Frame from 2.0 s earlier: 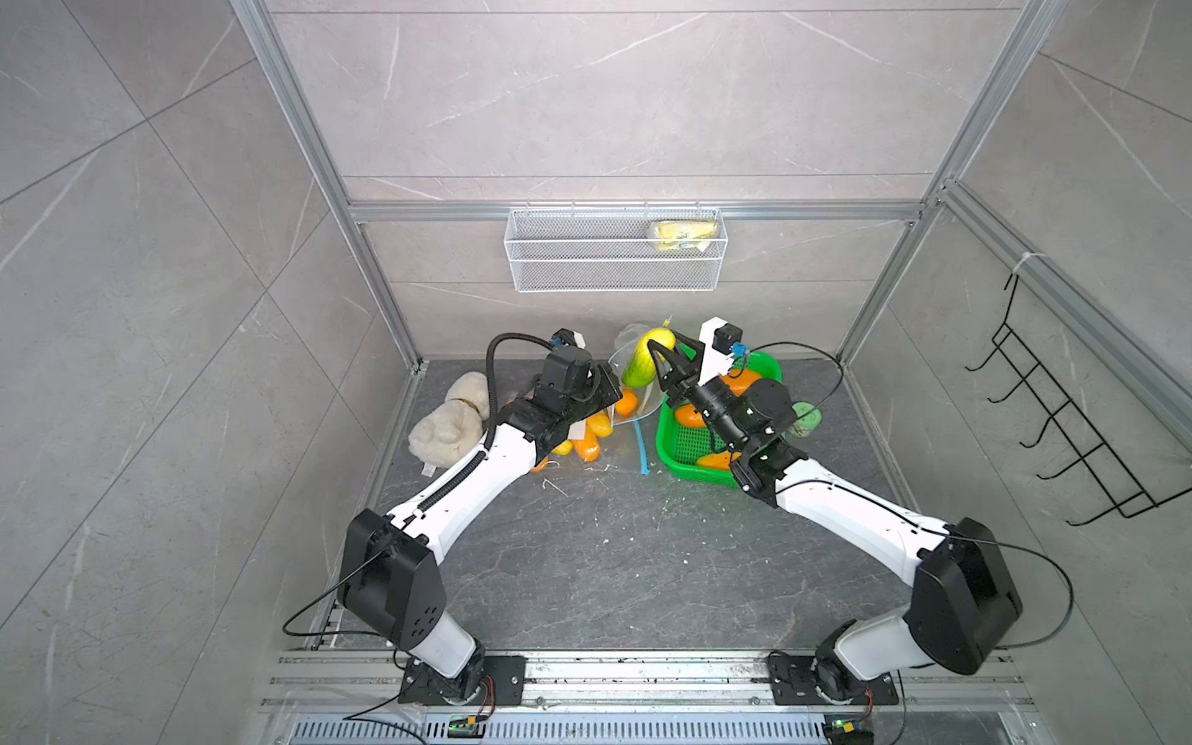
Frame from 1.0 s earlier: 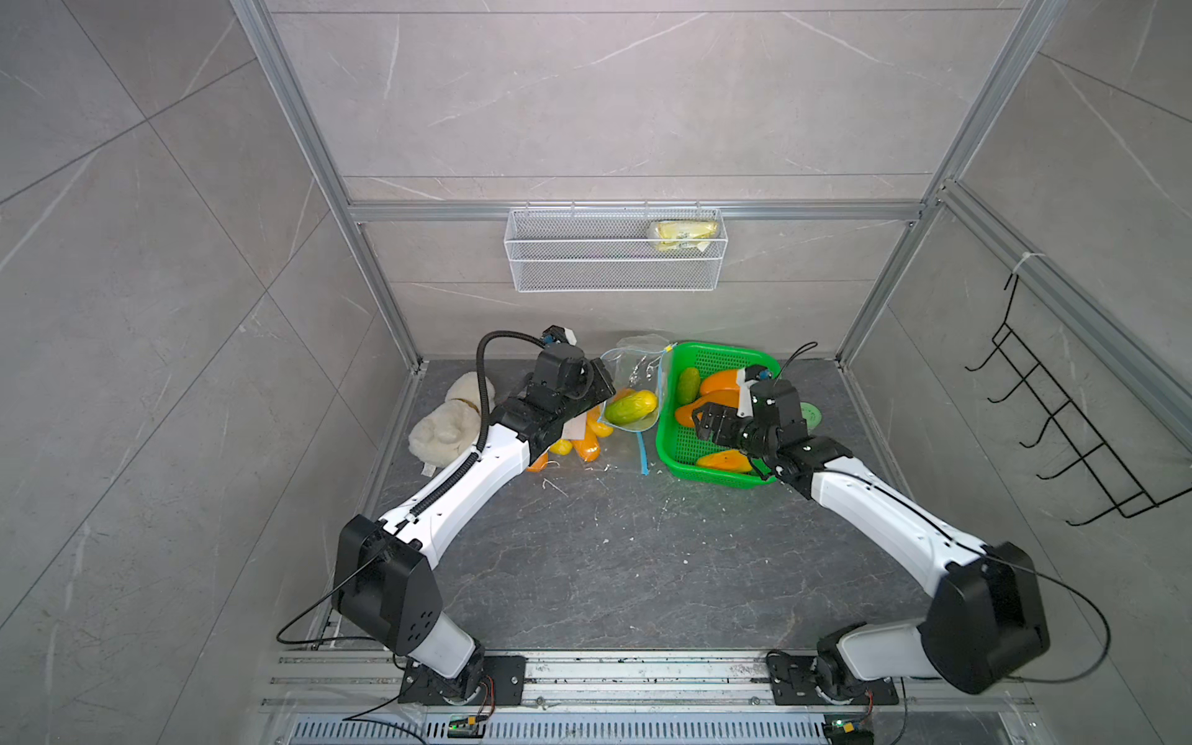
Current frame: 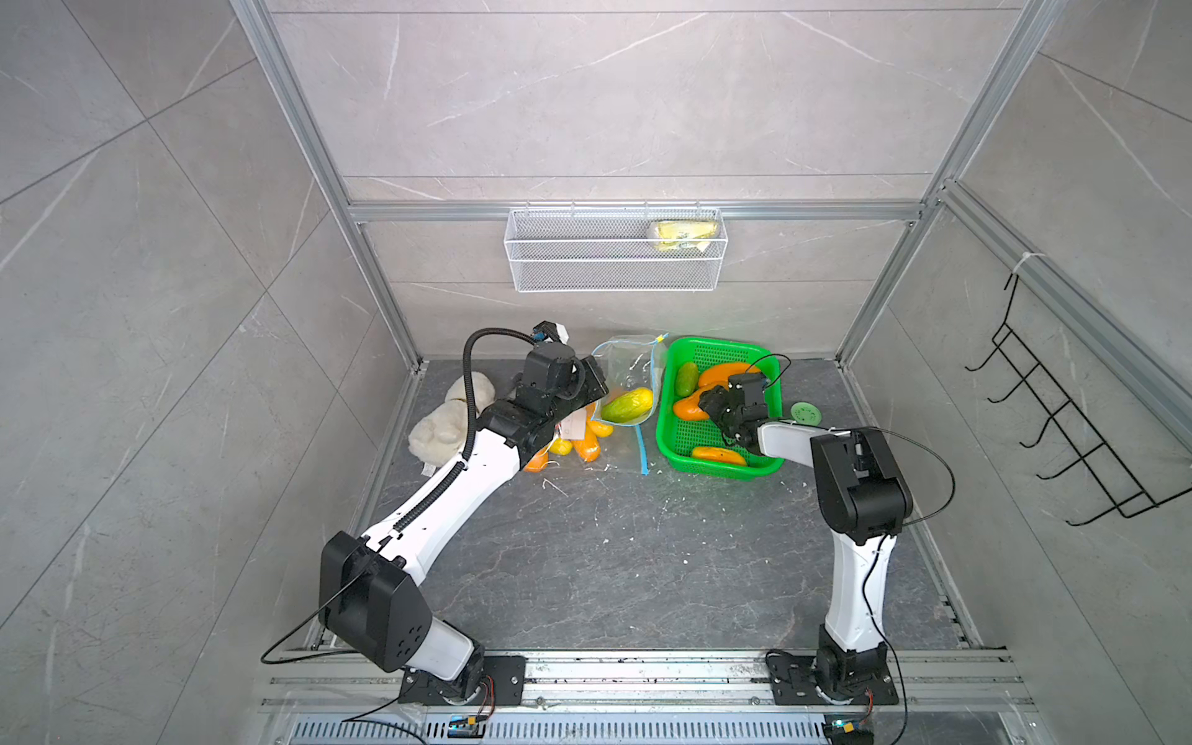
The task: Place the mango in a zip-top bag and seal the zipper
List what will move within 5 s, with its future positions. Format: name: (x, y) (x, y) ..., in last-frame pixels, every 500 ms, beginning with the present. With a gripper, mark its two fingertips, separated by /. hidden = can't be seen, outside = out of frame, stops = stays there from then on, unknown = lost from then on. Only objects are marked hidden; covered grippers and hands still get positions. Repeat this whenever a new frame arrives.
yellow-green mango: (628, 404) (622, 387) (617, 371) (622, 378) (622, 378) (632, 385) (638, 391) hidden hidden hidden (572, 386)
large orange mango: (700, 404) (700, 405) (700, 406) (699, 406) (697, 406) (709, 369) (664, 332) (627, 380) (612, 386) (598, 360) (591, 373)
clear zip-top bag with blue zipper: (628, 380) (625, 365) (622, 350) (628, 359) (628, 359) (631, 370) (633, 378) (624, 378) (619, 377) (596, 362) (593, 367)
robot's left gripper: (599, 371)/(599, 371) (602, 342)/(602, 342) (603, 341)/(603, 341) (605, 349)/(605, 349) (605, 349)/(605, 349) (604, 359)/(604, 359) (609, 361)/(609, 361) (598, 349)/(598, 349) (590, 339)/(590, 339) (591, 320)/(591, 320) (594, 324)/(594, 324)
robot's right gripper: (703, 396)/(719, 413) (725, 372)/(728, 375) (701, 370)/(726, 389) (698, 387)/(719, 417) (697, 390)/(709, 408) (702, 357)/(716, 372) (654, 325)/(672, 316) (628, 356)/(660, 342) (692, 340)/(726, 346) (640, 359)/(656, 363) (627, 370)/(645, 378)

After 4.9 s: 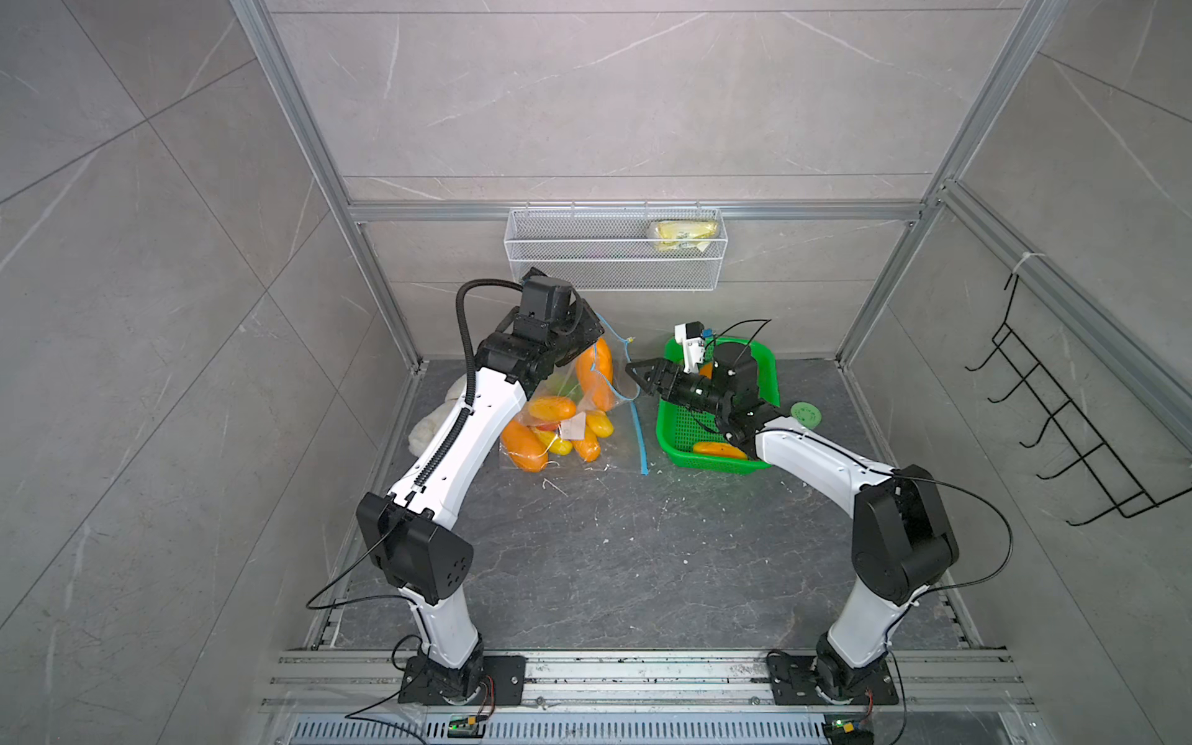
large orange mango: (594, 371) (581, 382) (585, 391) (583, 393) (583, 395) (586, 397) (594, 399) (602, 400) (605, 407) (606, 412) (596, 399)
slender green-yellow mango: hidden hidden (683, 376) (683, 376) (676, 378) (669, 372) (650, 358) (631, 345) (629, 370) (620, 392) (592, 406)
clear zip-top bag with blue zipper: (594, 367) (590, 367) (594, 378) stops
robot's left gripper: (594, 324)/(594, 324) (590, 320)/(590, 320) (590, 350)/(590, 350) (595, 353)/(595, 353) (595, 356)/(595, 356) (594, 357)/(594, 357) (604, 353)/(604, 353) (607, 325)/(607, 324) (607, 330)/(607, 330) (600, 340)/(600, 340) (595, 322)/(595, 322)
robot's right gripper: (626, 368)/(644, 375) (625, 362)/(627, 363) (658, 351)/(676, 359) (680, 358)/(704, 372) (663, 372)/(686, 381) (669, 398)/(684, 402) (660, 365)/(673, 365) (621, 369)/(634, 363) (613, 379)/(632, 369) (612, 393)/(633, 380) (626, 374)/(656, 368)

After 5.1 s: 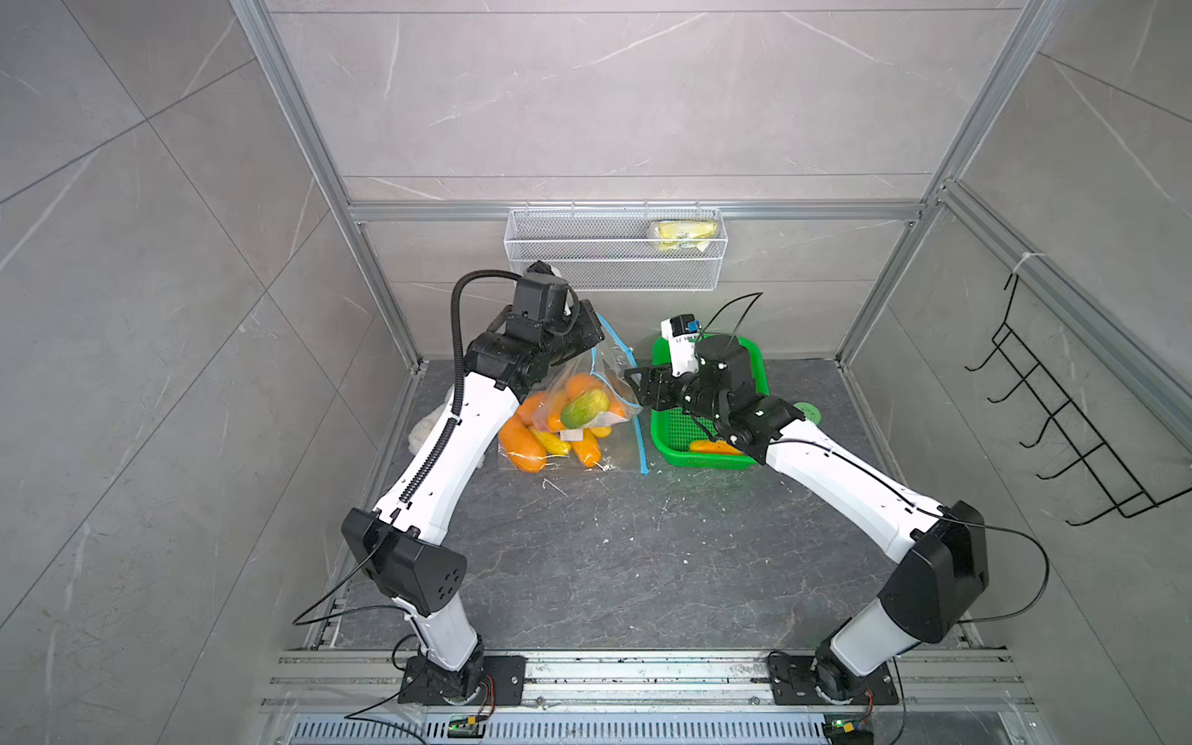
large orange mango: (592, 395) (612, 400) (627, 403) (631, 413) (631, 417) (629, 415) (629, 415) (629, 413) (631, 413) (626, 405) (619, 406)
slender green-yellow mango: (585, 408) (599, 425) (622, 439) (628, 445) (629, 447) (628, 447) (628, 447) (628, 447) (628, 445) (624, 434) (614, 431)
large orange mango: hidden hidden (713, 378) (713, 374) (713, 374) (712, 377) (715, 380) (719, 367) (702, 374) (662, 370) (635, 382)
clear zip-top bag with blue zipper: (592, 384) (605, 393) (624, 405) (625, 415) (624, 421) (624, 419) (624, 419) (624, 417) (624, 413) (615, 403) (609, 400)
robot's left gripper: (596, 325)/(596, 325) (602, 350)/(602, 350) (614, 383)/(614, 383) (615, 390)/(615, 390) (609, 397)/(609, 397) (605, 396)/(605, 396) (603, 394)/(604, 394) (604, 391)/(604, 391) (609, 383)/(609, 383) (619, 358)/(619, 358) (614, 354)/(614, 354)
robot's right gripper: (625, 374)/(653, 370) (639, 379)/(643, 379) (650, 342)/(654, 342) (679, 363)/(712, 367) (696, 370)/(728, 393) (703, 366)/(723, 391) (706, 380)/(716, 390) (703, 368)/(716, 378) (689, 377)/(702, 384) (665, 370)/(677, 363) (622, 382)/(649, 370)

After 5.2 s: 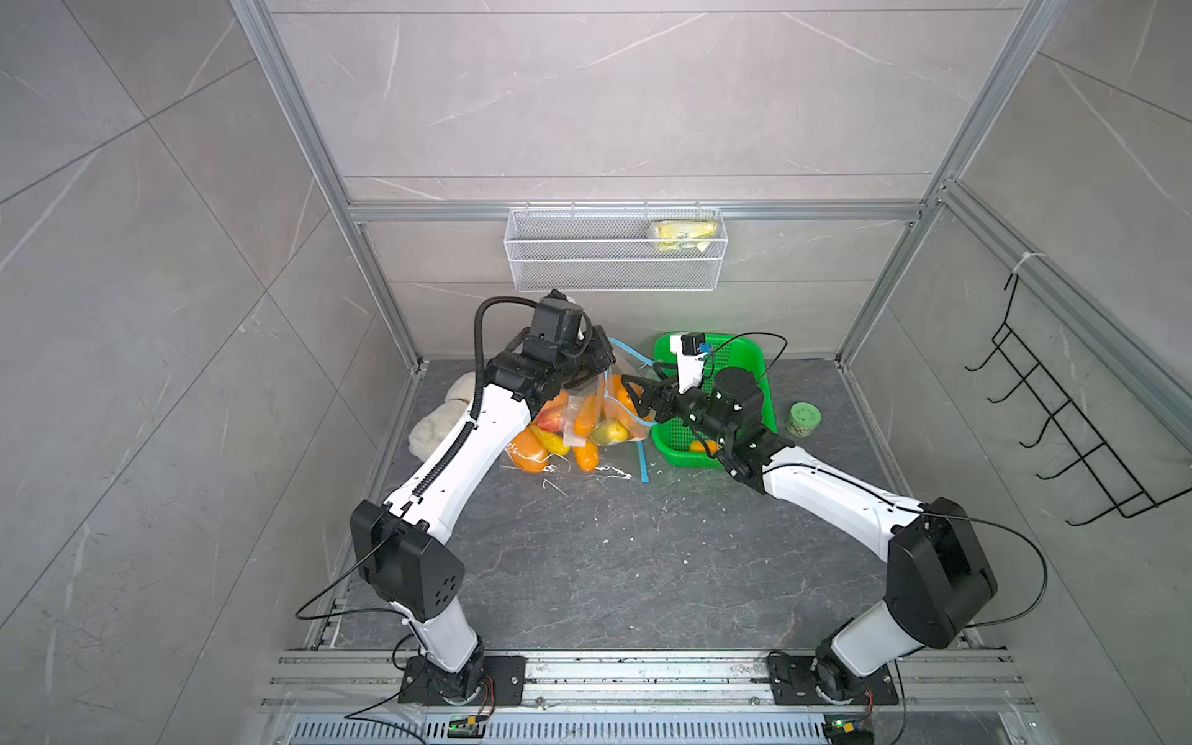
large orange mango: (617, 408) (601, 394) (596, 399) stops
large orange mango: (628, 391) (612, 380) (608, 396) stops
robot's left gripper: (609, 350)/(609, 350) (593, 327)/(594, 327) (596, 336)/(596, 336) (598, 344)/(598, 344) (596, 342)/(596, 342) (593, 344)/(593, 344) (588, 342)/(589, 342) stops
robot's right gripper: (622, 377)/(652, 365) (682, 382)/(722, 382) (690, 433)/(725, 443) (686, 423)/(715, 443) (695, 443)/(730, 453) (695, 455)/(732, 449) (698, 451)/(734, 438) (699, 420)/(737, 415) (707, 453)/(740, 433) (705, 438)/(734, 427) (705, 443)/(743, 433)

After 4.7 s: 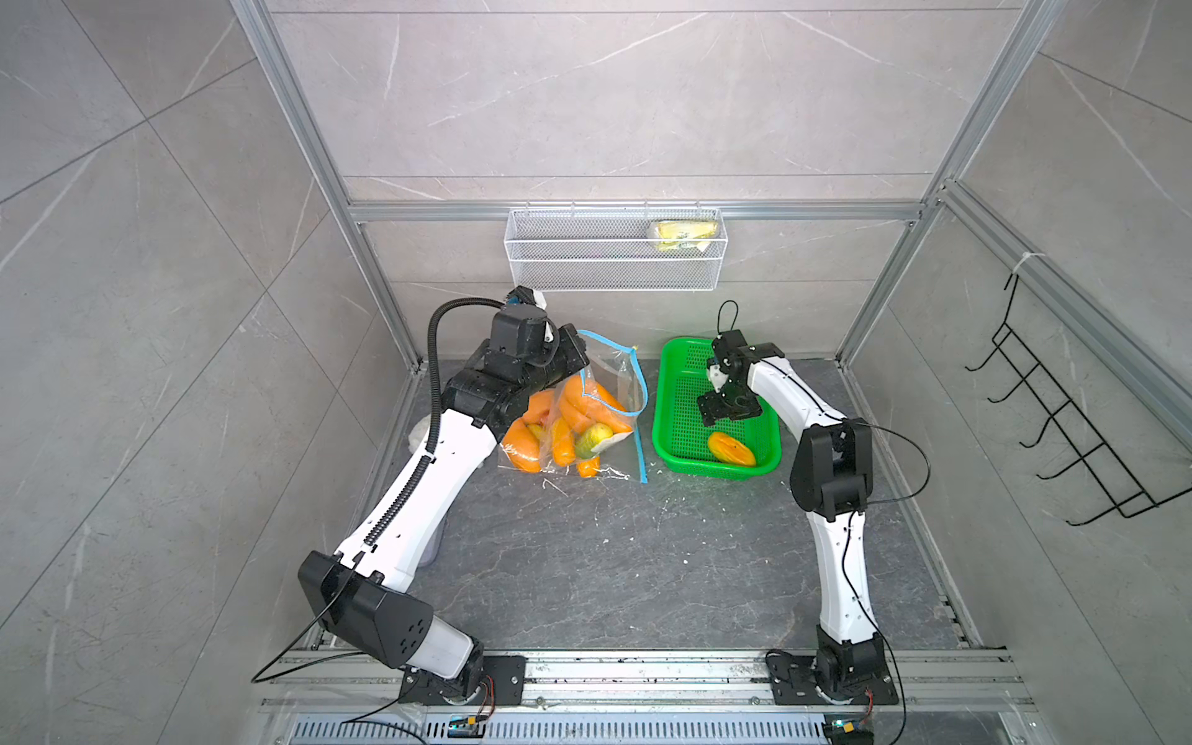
large orange mango: (589, 402) (589, 402) (589, 402) (587, 402) (587, 402) (587, 402) (584, 403) (591, 395) (611, 413) (617, 422) (615, 425)
slender green-yellow mango: (594, 438) (594, 438) (594, 440) (592, 441) (595, 441) (597, 441) (593, 442) (598, 433) (616, 451) (623, 461) hidden
large orange mango: (603, 404) (603, 404) (603, 404) (602, 406) (602, 406) (603, 406) (597, 398) (607, 386) (631, 407) (640, 417) (638, 417)
small yellow-orange mango: (730, 449) (731, 449) (734, 447) (720, 435) (678, 405) (634, 373) (624, 410) (638, 406) (649, 430) (647, 439) (634, 441)
clear zip-top bag with blue zipper: (594, 399) (594, 399) (594, 399) (594, 400) (595, 401) (596, 402) (598, 402) (609, 392) (623, 414) stops
robot's left gripper: (583, 344)/(583, 344) (581, 343)/(581, 343) (581, 345)/(581, 345) (580, 347)/(580, 347) (588, 347)/(588, 347) (591, 347)/(591, 347) (588, 346)/(588, 346) (621, 333)/(621, 333) (652, 364)/(652, 364) (634, 371)/(634, 371) (579, 374)/(614, 365)
robot's right gripper: (706, 424)/(738, 417) (710, 446)/(747, 433) (714, 445)/(735, 439) (701, 422)/(720, 421) (663, 348)/(676, 346) (622, 339)/(631, 330) (632, 356)/(650, 335) (691, 374)/(707, 353) (681, 410)/(683, 395) (677, 407)/(677, 404) (669, 408)/(671, 406)

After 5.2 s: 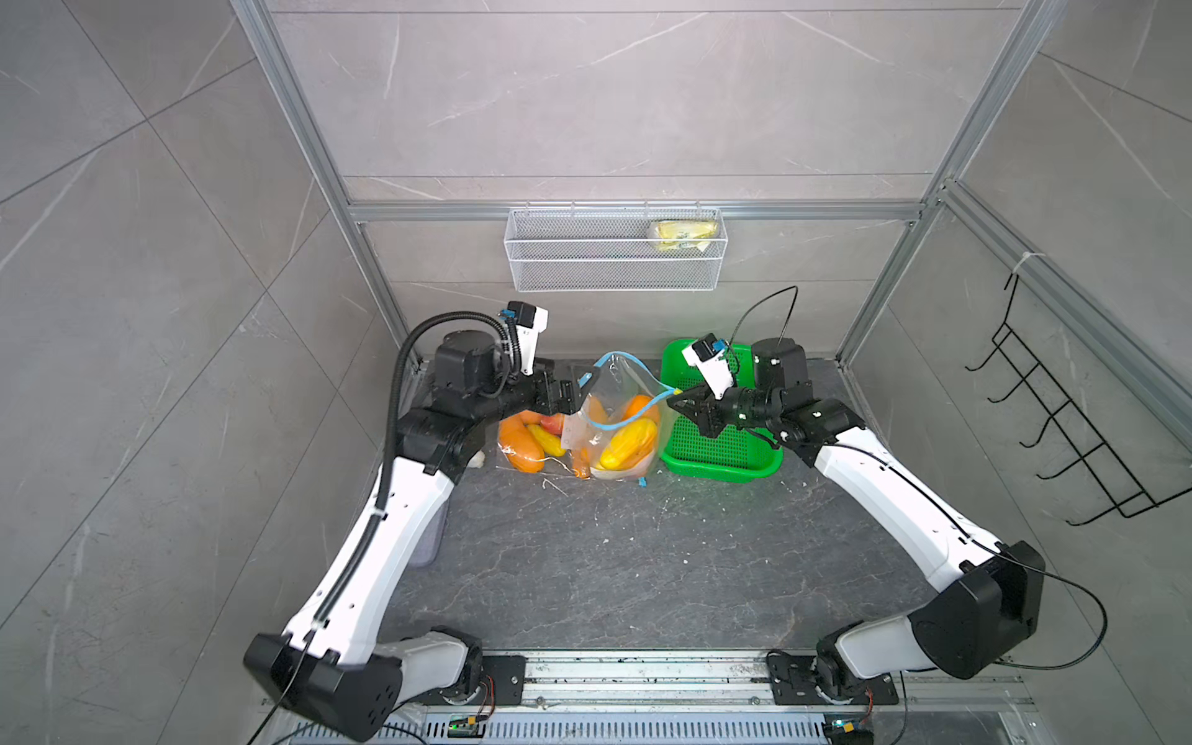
large orange mango: (615, 427) (638, 460) (650, 481) stops
large orange mango: (639, 417) (653, 453) (659, 474) stops
small yellow-orange mango: (628, 443) (638, 468) (650, 491) (649, 495) (644, 495) (640, 495) (636, 492) (634, 492) (635, 492) (638, 492) (644, 495)
clear zip-top bag with blue zipper: (620, 421) (634, 451) (641, 479) (641, 484) (641, 483) (641, 483) (641, 481) (641, 481) (641, 481) stops
robot's left gripper: (557, 365)/(598, 373) (575, 379)/(613, 414) (639, 404)/(658, 448) (658, 425)/(660, 429) (661, 430)/(661, 431) (659, 410)/(667, 440) (671, 412)/(676, 434) (677, 417)/(680, 429) (683, 420)/(684, 423) (678, 422)/(679, 426) (667, 420)/(667, 423)
robot's right gripper: (668, 402)/(670, 400) (673, 412)/(675, 410) (664, 438)/(666, 436) (664, 436)/(666, 434) (671, 441)/(675, 435) (673, 436)/(674, 436) (675, 434)/(675, 433) (674, 433)/(675, 433) (674, 433)/(675, 432) (678, 427)/(678, 426) (687, 424)/(687, 423)

